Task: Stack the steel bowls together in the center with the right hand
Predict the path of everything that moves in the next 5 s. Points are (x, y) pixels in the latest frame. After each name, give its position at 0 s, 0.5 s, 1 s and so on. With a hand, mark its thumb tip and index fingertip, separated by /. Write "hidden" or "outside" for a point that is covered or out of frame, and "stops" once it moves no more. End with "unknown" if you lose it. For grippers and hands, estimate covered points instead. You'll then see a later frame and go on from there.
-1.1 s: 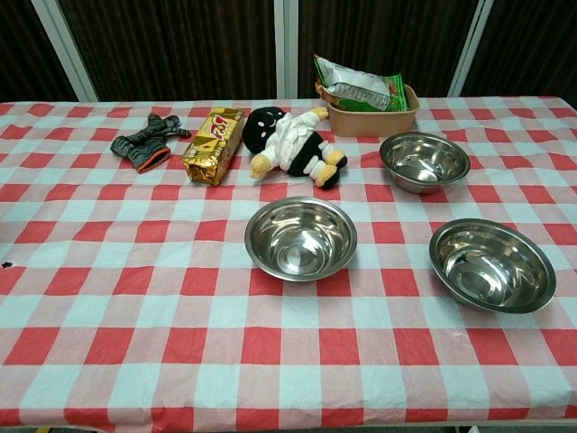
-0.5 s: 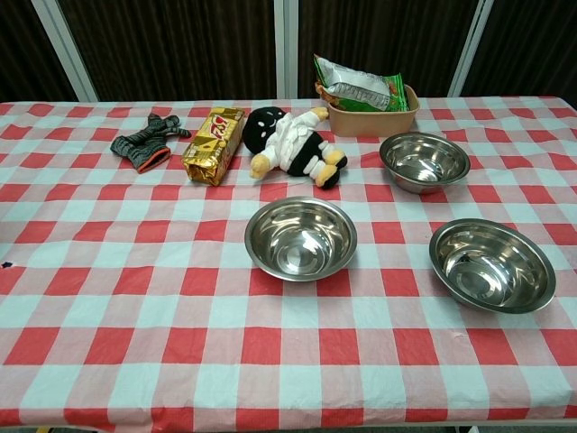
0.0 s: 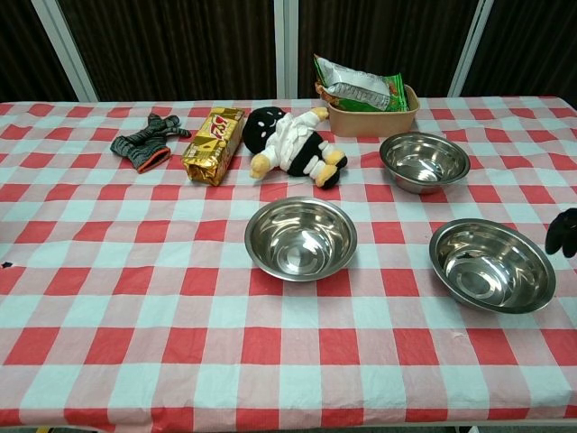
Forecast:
steel bowl: (491, 266) (491, 266) (491, 266) (491, 266) (491, 266) (491, 269) (491, 266) (433, 226) (329, 189) (292, 203) (297, 231)
right robot hand: (575, 318)/(550, 252) (545, 326)/(506, 272) (523, 322)/(496, 283) (510, 322)/(491, 292) (499, 324)/(491, 302) (490, 321)/(497, 307) (489, 318)/(500, 309) (435, 282)/(447, 272) (340, 246)/(348, 234) (322, 235)/(322, 217) (365, 208)/(346, 174)

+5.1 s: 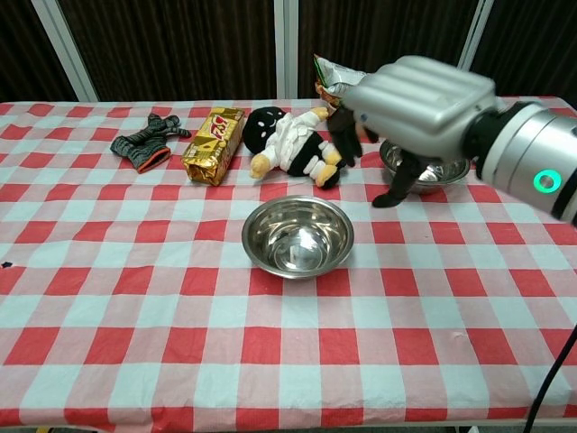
steel bowl: (425, 162) (425, 162) (425, 162) (425, 162) (425, 162) (419, 161) (416, 152) (382, 154) (324, 166) (299, 194) (296, 216)
right robot hand: (373, 203)/(351, 165) (445, 176)/(428, 141) (440, 186)/(426, 156) (427, 195)/(414, 167) (415, 200)/(411, 175) (412, 197)/(417, 179) (409, 189)/(418, 177) (379, 197)/(390, 187) (331, 218)/(343, 207) (316, 240)/(323, 226) (325, 219)/(312, 184)

